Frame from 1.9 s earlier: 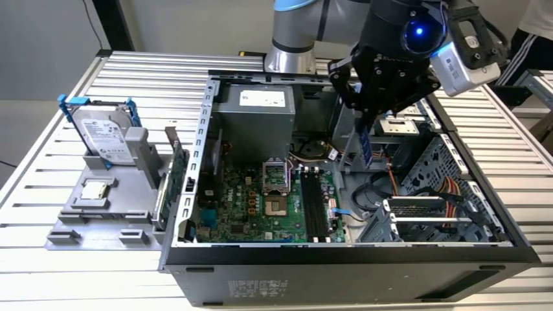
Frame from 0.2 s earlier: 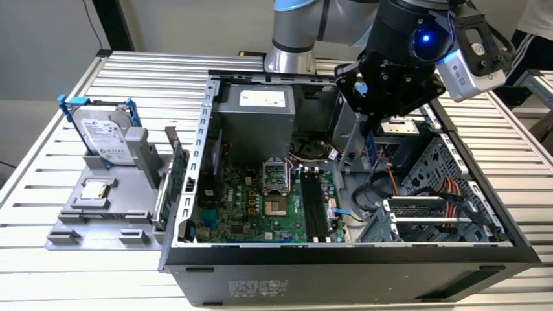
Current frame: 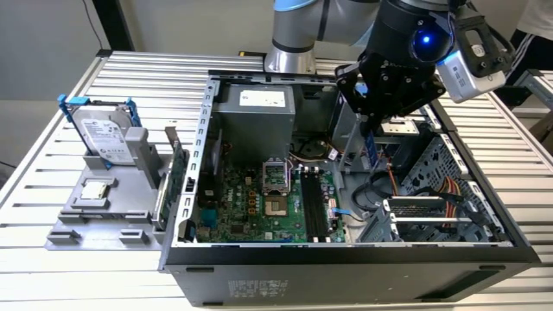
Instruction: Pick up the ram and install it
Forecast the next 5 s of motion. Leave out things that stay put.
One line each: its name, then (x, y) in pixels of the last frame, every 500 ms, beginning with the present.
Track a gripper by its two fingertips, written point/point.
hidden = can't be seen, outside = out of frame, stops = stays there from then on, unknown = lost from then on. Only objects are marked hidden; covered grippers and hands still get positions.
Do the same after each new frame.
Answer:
blue RAM stick: (370, 145) (370, 146) (371, 147) (372, 149) (374, 151) (374, 154) (372, 156) (367, 158) (363, 161) (361, 164) (360, 167)
gripper: (367, 132)/(367, 132) (368, 133)/(368, 133) (368, 134)/(368, 134) (369, 136)/(369, 136) (371, 138)/(371, 138) (371, 139)/(371, 139) (370, 142)/(370, 142) (365, 145)/(365, 145) (359, 148)/(359, 148) (358, 150)/(358, 150) (357, 152)/(357, 152)

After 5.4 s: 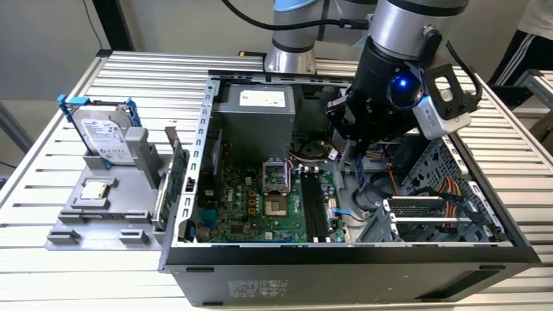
blue RAM stick: (359, 169) (357, 171) (356, 174) (355, 176) (354, 177) (351, 179) (347, 180) (343, 182) (339, 184) stops
gripper: (356, 154)/(356, 154) (355, 158)/(355, 158) (353, 161)/(353, 161) (352, 163)/(352, 163) (352, 163)/(352, 163) (351, 165)/(351, 165) (347, 168)/(347, 168) (341, 171)/(341, 171) (337, 173)/(337, 173) stops

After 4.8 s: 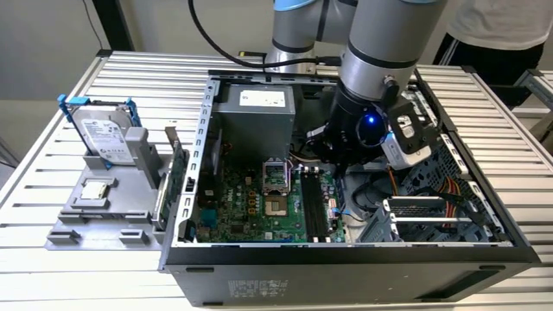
blue RAM stick: (339, 186) (337, 189) (333, 193) (329, 196) (328, 198) (327, 200) (326, 202) stops
gripper: (337, 175)/(337, 175) (336, 179)/(336, 179) (329, 187)/(329, 187) (327, 190)/(327, 190) (326, 193)/(326, 193) stops

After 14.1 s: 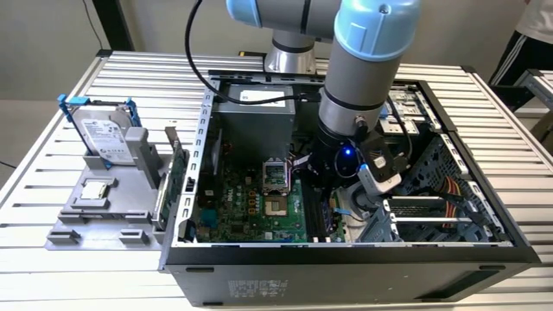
gripper: (323, 197)/(323, 197) (323, 199)/(323, 199) (341, 196)/(306, 196) (348, 193)/(301, 193) (352, 185)/(303, 186) (333, 187)/(321, 187) (327, 188)/(327, 188) stops

